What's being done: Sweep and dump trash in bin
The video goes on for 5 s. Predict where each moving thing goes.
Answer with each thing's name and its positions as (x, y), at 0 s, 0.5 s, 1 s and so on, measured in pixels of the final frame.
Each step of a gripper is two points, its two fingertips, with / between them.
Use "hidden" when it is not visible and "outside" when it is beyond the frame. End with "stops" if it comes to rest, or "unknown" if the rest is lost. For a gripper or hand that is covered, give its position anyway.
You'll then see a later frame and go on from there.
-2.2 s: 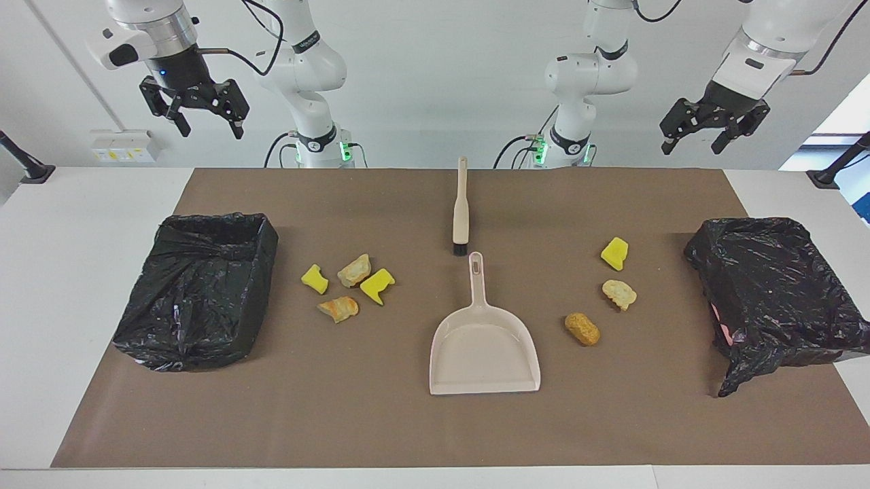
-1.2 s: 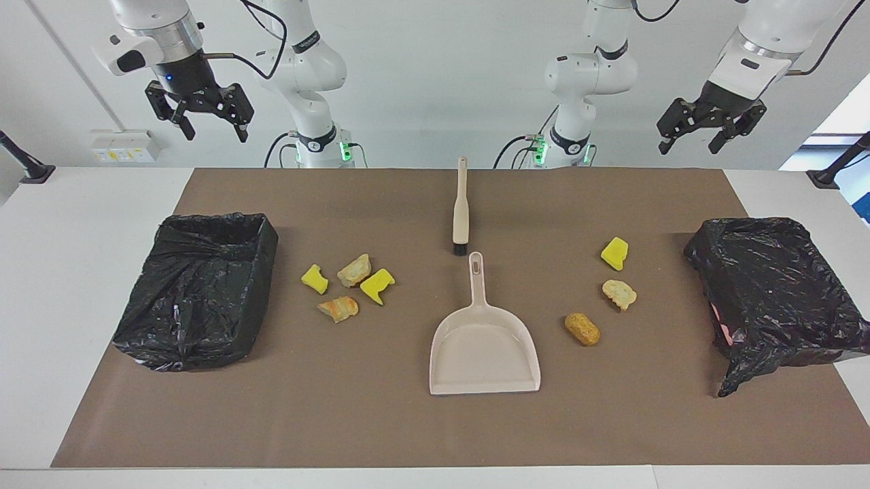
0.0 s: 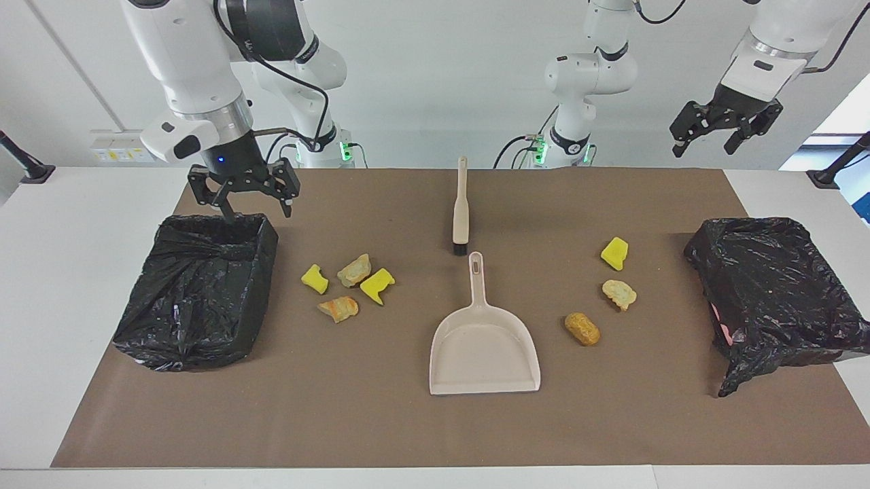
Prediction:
beige dustpan: (484, 344) (484, 344) (484, 344) (484, 344) (484, 344) (484, 344) (486, 344) (487, 344) (481, 342) (469, 337) (458, 330)
robot's left gripper: (679, 155)/(727, 152) (682, 161)/(731, 158) (679, 161)/(727, 158) (672, 160)/(720, 157) (667, 160)/(714, 158) (654, 156)/(701, 156) (642, 154)/(688, 155) (590, 153)/(635, 158) (537, 165)/(576, 171) (490, 169)/(526, 175) (451, 185)/(484, 189)
robot's right gripper: (237, 221)/(289, 217) (281, 264)/(332, 261) (372, 270)/(416, 268) (443, 284)/(484, 280) (456, 290)/(495, 285) (460, 292)/(490, 288) (461, 290)/(490, 286) (469, 289)/(482, 287) (450, 287)/(462, 282) (411, 292)/(422, 284) (399, 295)/(408, 284)

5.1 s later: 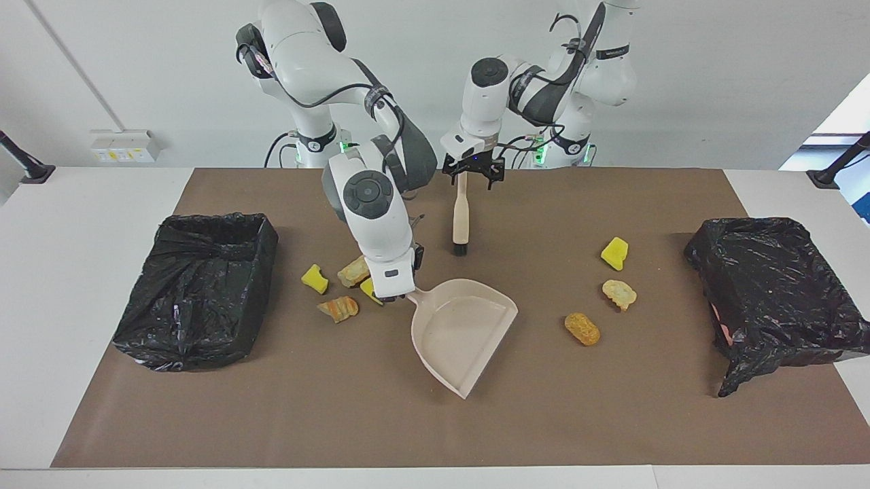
beige dustpan: (457, 329) (448, 320) (440, 312) (440, 310) (455, 303) (474, 291) (487, 285) (498, 285) stops
beige hand brush: (461, 212) (461, 212) (460, 212) (471, 210) (547, 215) (606, 214) (617, 224) (618, 248) (589, 258) (542, 253) (513, 250)
yellow sponge chunk: (614, 253) (614, 253) (614, 253) (614, 253) (614, 253) (614, 253) (613, 259) (609, 270) (576, 283) (525, 282) (492, 276)
pale bread piece: (618, 293) (618, 293) (618, 293) (618, 293) (618, 293) (618, 293) (618, 295) (617, 297) (594, 306) (557, 312) (561, 311)
robot's left gripper: (449, 185)/(481, 190) (447, 182)/(473, 184) (455, 183)/(465, 184) (472, 178)/(481, 177) (540, 184)/(549, 181) (581, 191)/(587, 185) (583, 209)/(588, 202) (584, 232)/(590, 226) (566, 232)/(574, 230) (522, 222)/(531, 222) (516, 215)/(526, 216)
robot's right gripper: (396, 296)/(403, 285) (384, 299)/(389, 287) (383, 297)/(387, 285) (382, 296)/(387, 283) (392, 291)/(396, 279) (427, 275)/(429, 264) (440, 272)/(444, 261) (448, 267)/(452, 256) stops

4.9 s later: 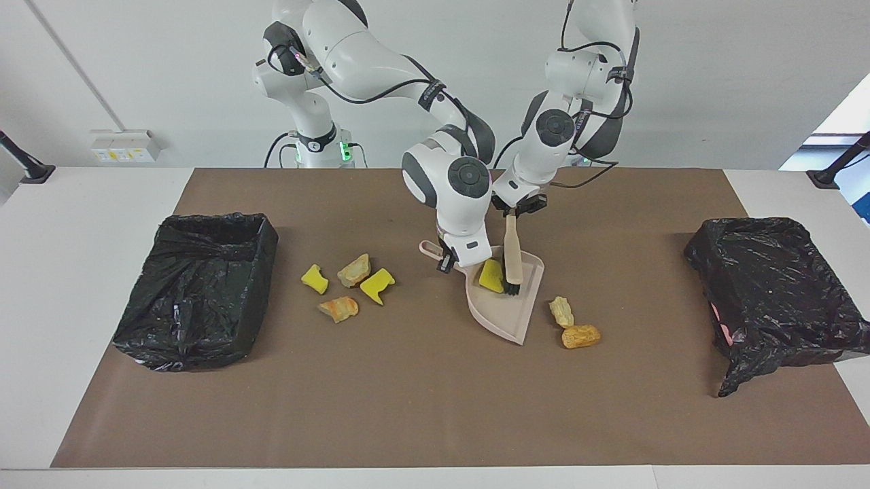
beige dustpan: (499, 289) (499, 289) (499, 289) (498, 288) (498, 288) (498, 288) (498, 288) (495, 290) (489, 294) (437, 289) (311, 269)
beige hand brush: (513, 250) (536, 259) (609, 293) (616, 307) (565, 295) (532, 267) (549, 250) (541, 226) (520, 204) (504, 196) (481, 188)
yellow sponge chunk: (492, 276) (492, 276) (490, 275) (489, 274) (488, 274) (484, 274) (484, 274) (482, 276) (477, 280) (428, 273) (307, 249)
pale bread piece: (561, 311) (559, 311) (557, 312) (554, 310) (535, 298) (507, 278) (515, 287) (514, 291) (508, 294) (458, 291) (332, 272)
golden brown nugget: (580, 336) (580, 336) (580, 336) (572, 335) (534, 330) (502, 318) (502, 318) (497, 321) (486, 327) (427, 324) (289, 306)
robot's left gripper: (508, 214)/(518, 216) (582, 240)/(592, 242) (644, 270)/(656, 273) (620, 269)/(631, 272) (577, 258)/(587, 262) (550, 233)/(559, 239) (564, 203)/(574, 206) (535, 188)/(545, 187) (503, 170)/(512, 169) (473, 162)/(482, 162) (471, 161)/(479, 161)
robot's right gripper: (448, 267)/(453, 257) (448, 267)/(453, 257) (447, 265)/(452, 255) (447, 265)/(453, 254) (448, 264)/(453, 254) (448, 264)/(453, 254) (448, 264)/(453, 254) (449, 262)/(455, 253) (431, 264)/(439, 254) (366, 248)/(378, 239) (272, 220)/(284, 211)

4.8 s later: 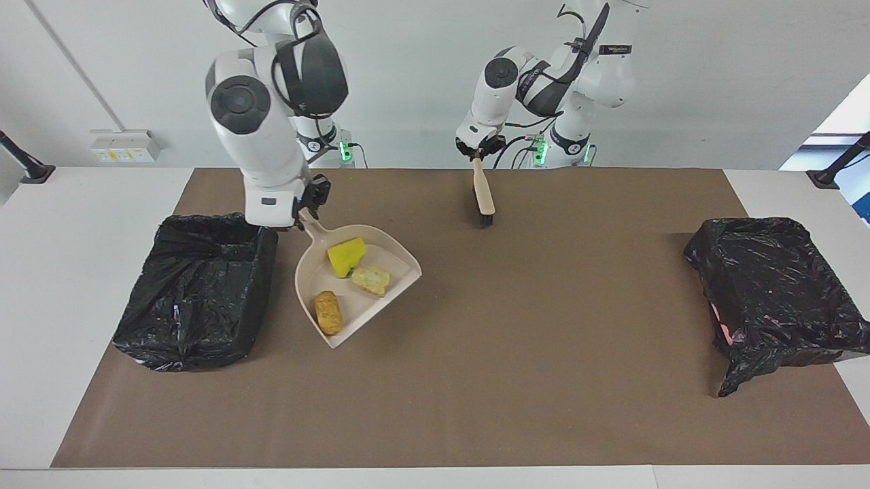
beige dustpan: (351, 276) (234, 261) (153, 258) (143, 244) (139, 234) (160, 222) (224, 234) (308, 243) (434, 292) (486, 309) (506, 310)
yellow sponge chunk: (345, 255) (231, 241) (163, 242) (195, 238) (210, 246) (216, 249) hidden (216, 249) stops
pale bread piece: (371, 280) (258, 261) (194, 259) (222, 262) (238, 252) (245, 249) hidden (245, 249) stops
golden brown nugget: (328, 311) (214, 298) (146, 296) (182, 288) (218, 279) (232, 276) stops
robot's left gripper: (470, 160)/(479, 160) (471, 162)/(479, 162) (463, 165)/(486, 166) (473, 221)/(508, 220) (554, 216)/(597, 217) (641, 179)/(688, 179) (668, 166)/(718, 168) (665, 162)/(715, 164) stops
robot's right gripper: (311, 229)/(323, 220) (184, 215)/(196, 205) (77, 216)/(90, 206) (71, 205)/(81, 193) (59, 200)/(70, 188) (95, 157)/(113, 150) (207, 166)/(224, 163) (336, 187)/(352, 186) (439, 232)/(453, 233) (494, 256)/(506, 257) (500, 258)/(512, 257)

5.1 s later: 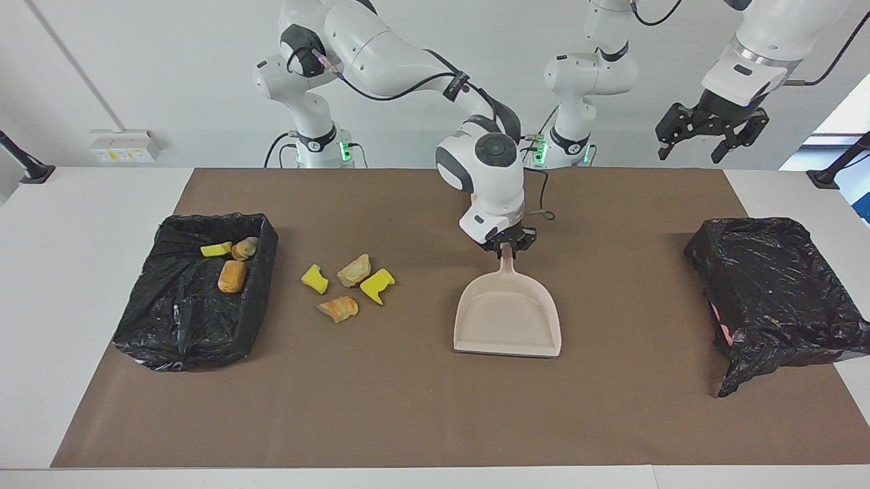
beige dustpan: (507, 310) (502, 315) (499, 322) (499, 323) (499, 323) (499, 323) (499, 323) (499, 323) (499, 323) (494, 322) (496, 316)
beige hand brush: hidden hidden hidden hidden (477, 189) (477, 189) (477, 189) (477, 189) (477, 189) (472, 185) (446, 177)
robot's left gripper: (663, 157)/(713, 159) (663, 157)/(713, 159) (662, 156)/(711, 159) (661, 156)/(711, 159) (648, 171)/(699, 176) (575, 222)/(623, 230) (500, 254)/(540, 260) (483, 265)/(520, 269) (483, 264)/(514, 268) (492, 264)/(504, 266) (518, 253)/(530, 257)
robot's right gripper: (499, 258)/(511, 258) (489, 267)/(502, 267) (487, 271)/(509, 270) (464, 252)/(503, 250) (461, 177)/(497, 173) (460, 151)/(492, 147) (459, 160)/(489, 158) (463, 159)/(487, 157) (472, 159)/(480, 159) (471, 155)/(479, 155) (431, 141)/(441, 141)

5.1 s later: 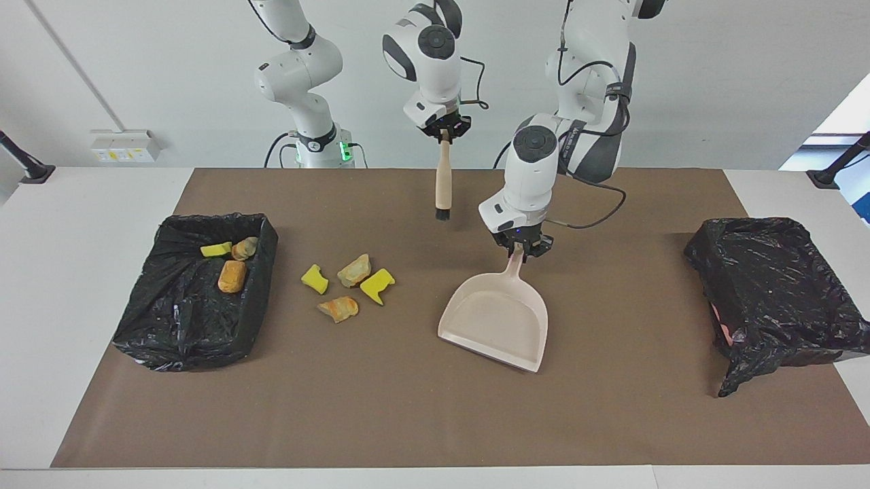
beige dustpan: (496, 315) (493, 302) (490, 287) (474, 276) (474, 275) (475, 274) (476, 274) (478, 272) stops
beige hand brush: (443, 177) (392, 209) (333, 246) (323, 276) (383, 265) (444, 245) (412, 227) (378, 232) (419, 241) (434, 238) (404, 246)
small yellow sponge piece: (314, 278) (314, 278) (314, 278) (319, 278) (374, 271) (435, 269) (431, 285) (432, 286) (434, 287) (444, 287) (449, 283)
beige bread chunk: (355, 270) (355, 270) (355, 270) (355, 270) (383, 259) (420, 246) (415, 251) (419, 251) (435, 251) (456, 251) (455, 254)
notched yellow sponge piece: (377, 284) (377, 284) (377, 284) (377, 284) (415, 272) (469, 254) (470, 255) (470, 254) (475, 251) (483, 253) (488, 253)
orange pastry piece: (339, 308) (339, 308) (339, 308) (345, 308) (405, 296) (469, 283) (466, 283) (467, 280) (471, 277) stops
robot's left gripper: (522, 251)/(534, 256) (541, 251)/(549, 260) (529, 247)/(535, 257) (524, 245)/(529, 255) (524, 246)/(529, 256) (525, 245)/(530, 255) (525, 246)/(530, 255) (529, 246)/(534, 256) stops
robot's right gripper: (424, 141)/(433, 141) (345, 178)/(355, 178) (304, 224)/(315, 224) (328, 234)/(338, 233) (397, 224)/(407, 221) (443, 207)/(452, 204) (381, 178)/(391, 175) (361, 192)/(371, 192) (407, 204)/(416, 202) (436, 190)/(445, 187) (384, 202)/(394, 199)

